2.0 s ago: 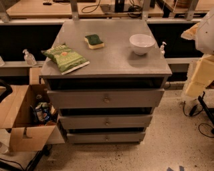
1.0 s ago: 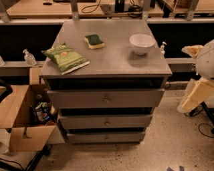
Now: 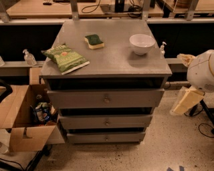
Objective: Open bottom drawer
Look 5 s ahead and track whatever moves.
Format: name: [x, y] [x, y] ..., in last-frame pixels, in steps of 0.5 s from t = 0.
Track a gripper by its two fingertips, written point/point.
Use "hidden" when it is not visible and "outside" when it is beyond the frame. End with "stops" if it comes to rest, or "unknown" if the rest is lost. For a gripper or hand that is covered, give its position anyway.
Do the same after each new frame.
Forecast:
robot gripper: [178, 56]/[172, 113] [170, 83]/[166, 133] [167, 96]/[159, 141] [164, 101]/[153, 141] [158, 111]/[146, 147] [151, 119]/[139, 151] [147, 123]/[136, 154] [139, 129]/[130, 159] [134, 132]/[126, 159] [130, 132]/[122, 158] [127, 130]/[121, 155]

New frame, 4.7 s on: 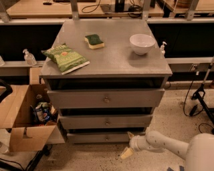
robot gripper: [128, 132]/[121, 158] [127, 130]/[120, 153] [126, 129]/[119, 149] [125, 130]/[122, 142] [124, 132]/[123, 140] [124, 135]/[123, 140] stops

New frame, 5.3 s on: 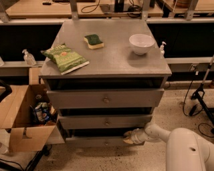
grey drawer with round knob: [106, 139] [106, 139] [106, 139] [106, 139] [106, 139] [106, 141] [106, 143] stops
robot gripper: [124, 135]/[123, 140] [124, 134]/[123, 140] [126, 132]/[122, 143] [128, 129]/[121, 149] [126, 130]/[120, 149] [127, 135]/[123, 147] [126, 141]/[124, 146] [126, 141]/[125, 146] [125, 142]/[124, 147] [125, 142]/[124, 147] [125, 141]/[121, 154]

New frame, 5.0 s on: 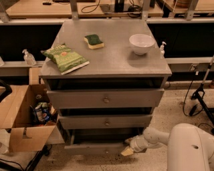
robot gripper: [125, 141]/[121, 154] [128, 137]/[121, 160] [127, 139]/[121, 159] [128, 142]/[123, 156] [127, 147]/[125, 153] [126, 148]/[125, 154] [126, 148]/[125, 154] [126, 148]/[125, 154] [126, 149]/[125, 154] [126, 149]/[125, 154] [126, 148]/[123, 159]

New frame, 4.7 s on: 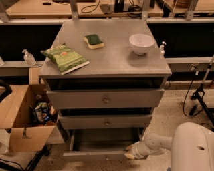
grey drawer with round knob: [107, 147] [107, 147] [107, 147] [107, 147] [107, 147] [107, 148] [107, 151] stops
robot gripper: [126, 149]/[125, 154] [127, 147]/[122, 161] [129, 145]/[122, 166] [130, 143]/[122, 167] [128, 147]/[122, 163] [129, 151]/[124, 162] [128, 156]/[127, 162] [128, 158]/[126, 164] stops

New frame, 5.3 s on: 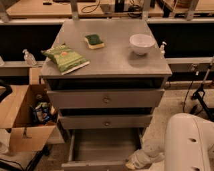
robot gripper: [128, 159]/[126, 165] [128, 158]/[125, 168] [128, 154]/[123, 169] [129, 148]/[122, 168] [129, 142]/[120, 168] [126, 144]/[123, 155] [129, 143]/[128, 147] [129, 142]/[128, 147] [129, 143]/[128, 147] [130, 145]/[129, 150] [130, 148]/[129, 152]

